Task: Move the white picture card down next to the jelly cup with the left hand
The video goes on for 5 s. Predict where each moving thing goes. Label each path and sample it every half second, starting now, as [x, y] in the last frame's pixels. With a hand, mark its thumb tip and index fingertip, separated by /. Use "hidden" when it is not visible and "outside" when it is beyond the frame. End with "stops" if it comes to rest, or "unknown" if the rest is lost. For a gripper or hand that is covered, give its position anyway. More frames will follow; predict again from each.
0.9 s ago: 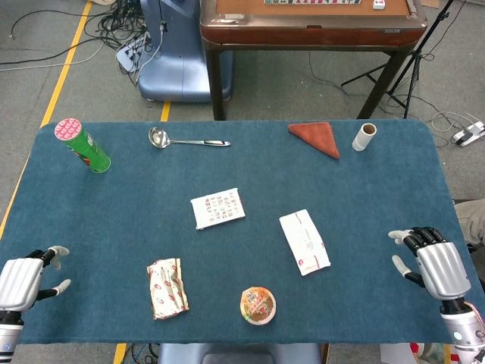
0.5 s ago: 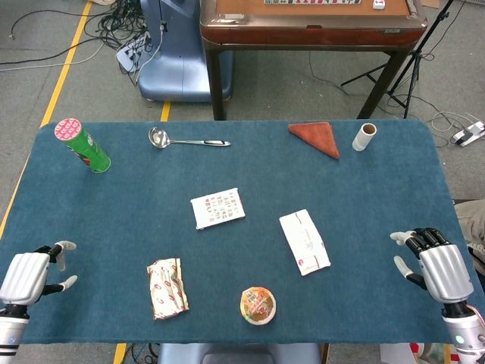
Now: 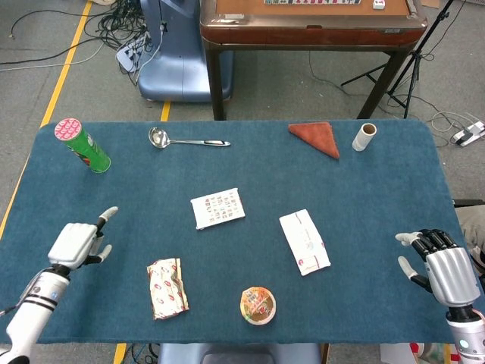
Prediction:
white picture card: [217, 209] [217, 209] [217, 209] [217, 209] [217, 209] [217, 209] [219, 214] [221, 226] [222, 232] [219, 237] [218, 247]
left robot hand: [110, 247]/[117, 209] [149, 223]/[159, 193] [171, 211]/[184, 189] [186, 210]/[198, 188] [197, 208]/[208, 189] [203, 207]/[212, 194] [208, 211]/[217, 200] [214, 215]/[224, 209] [214, 218]/[223, 212] [209, 224]/[217, 218] [206, 233]/[213, 229]

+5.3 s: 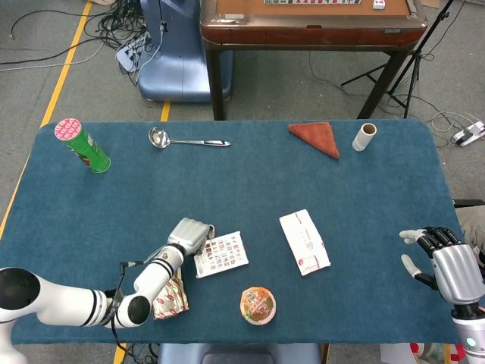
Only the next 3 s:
white picture card: [221, 255] [223, 259] [223, 261] [226, 270] [227, 277] stops
left robot hand: [205, 239]/[211, 237] [210, 244]/[219, 241] [209, 244]/[219, 239] [212, 253]/[221, 250] [207, 253]/[218, 243] [168, 250]/[180, 224] [124, 259]/[135, 227]

